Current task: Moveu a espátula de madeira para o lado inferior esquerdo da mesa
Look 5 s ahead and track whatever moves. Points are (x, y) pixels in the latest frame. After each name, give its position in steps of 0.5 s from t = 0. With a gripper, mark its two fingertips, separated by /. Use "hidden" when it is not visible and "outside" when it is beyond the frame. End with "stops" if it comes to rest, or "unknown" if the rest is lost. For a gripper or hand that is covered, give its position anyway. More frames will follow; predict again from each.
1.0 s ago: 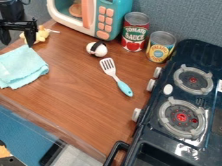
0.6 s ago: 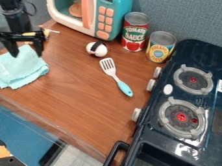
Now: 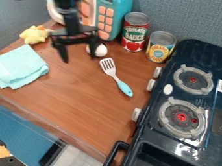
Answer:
white spatula with blue handle: (116, 77) (116, 77) (116, 77) (116, 77) (117, 76) (113, 75) (94, 67) (53, 68) (38, 77) (34, 85) (31, 90)
black robot gripper: (66, 63)/(93, 59) (103, 75)/(131, 74) (106, 85)/(133, 86) (109, 90)/(130, 91) (114, 86)/(123, 86) (109, 84)/(117, 84) (90, 77)/(100, 76) (51, 81)/(62, 78) (33, 85)/(50, 80) (24, 88)/(48, 81) (18, 90)/(47, 82)

